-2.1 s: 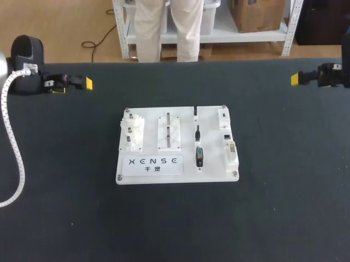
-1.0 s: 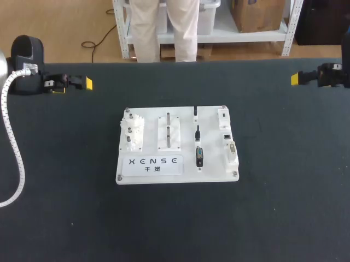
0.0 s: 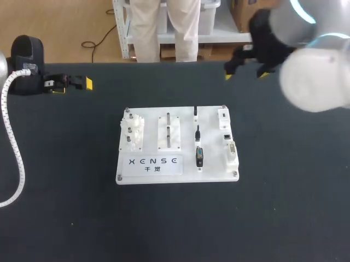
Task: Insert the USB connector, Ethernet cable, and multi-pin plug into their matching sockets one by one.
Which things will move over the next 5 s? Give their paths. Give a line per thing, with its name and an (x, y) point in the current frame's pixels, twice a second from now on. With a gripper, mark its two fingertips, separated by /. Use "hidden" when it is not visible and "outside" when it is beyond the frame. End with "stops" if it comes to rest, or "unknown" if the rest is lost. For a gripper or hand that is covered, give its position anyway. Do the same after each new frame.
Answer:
robot's right gripper: (230, 77)/(259, 75) (205, 99)/(234, 93) (189, 101)/(218, 98) (182, 104)/(212, 101) (180, 104)/(210, 101) (184, 107)/(214, 105) (183, 108)/(213, 107) (184, 111)/(213, 112) (193, 111)/(202, 112) (194, 112)/(200, 112) (196, 110)/(199, 110)

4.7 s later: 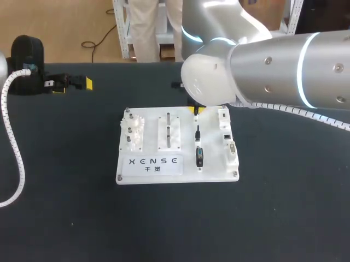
small black USB connector: (196, 111) (195, 106) (198, 102) (211, 105) (221, 107) (224, 108) (225, 109) stops
robot's right gripper: (196, 112)/(199, 112) (195, 106)/(198, 106) (197, 102)/(200, 102) (214, 105)/(217, 105) (222, 107)/(225, 107) (225, 108)/(228, 108) (226, 108)/(229, 108) (227, 111)/(230, 110) (225, 110)/(228, 110) (223, 110)/(226, 110) (225, 114)/(228, 114)

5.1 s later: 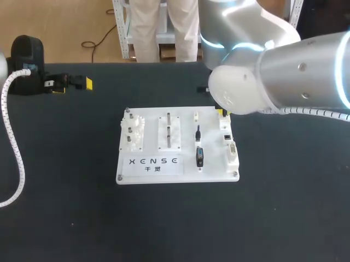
black Ethernet plug: (198, 133) (198, 133) (198, 133) (197, 133) (198, 133) (199, 133) (197, 127) (209, 122) (222, 123) (229, 127) (230, 129)
robot's right gripper: (225, 114)/(228, 114) (213, 102)/(231, 101) (188, 111)/(222, 109) (187, 129)/(220, 127) (189, 137)/(217, 135) (198, 137)/(203, 137) (196, 130)/(201, 129) (206, 125)/(211, 125) (221, 126)/(226, 126) (227, 130)/(232, 129) (229, 132)/(234, 132)

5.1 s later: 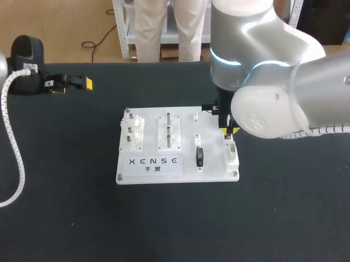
robot's right gripper: (229, 132)/(234, 132) (226, 131)/(231, 130) (227, 133)/(232, 133) (229, 135)/(234, 135) (230, 134)/(235, 134) (226, 132)/(237, 133) (204, 120)/(237, 119) (190, 129)/(224, 127) (179, 147)/(214, 143) stops

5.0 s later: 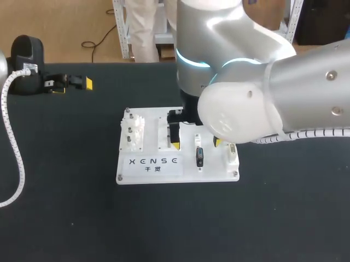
black and blue multi-pin plug: (200, 157) (200, 157) (200, 157) (200, 157) (200, 157) (200, 157) (200, 157) (200, 157) (199, 150) (206, 145) (216, 143)
robot's right gripper: (181, 148)/(216, 145) (181, 155)/(216, 151) (185, 162)/(220, 158) (187, 162)/(221, 161) (191, 162)/(216, 161) (195, 161)/(210, 160) (198, 159)/(206, 159) (198, 159)/(205, 159) (197, 152)/(204, 151) (204, 147)/(210, 146) (213, 143)/(220, 142)

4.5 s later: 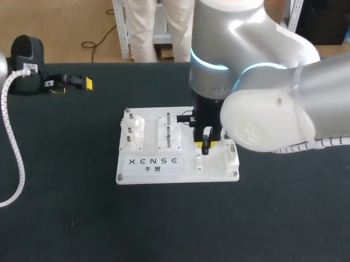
black and blue multi-pin plug: (206, 145) (216, 143) (226, 141) (239, 146) (238, 145) (237, 144) (236, 144) stops
robot's right gripper: (204, 147)/(210, 146) (213, 143)/(220, 142) (224, 143)/(231, 142) (236, 147)/(243, 147) (236, 147)/(243, 147) (233, 146)/(240, 146) (234, 145)/(241, 145) (233, 146)/(240, 146) (234, 146)/(240, 146) (234, 144)/(240, 144) (231, 143)/(238, 143)

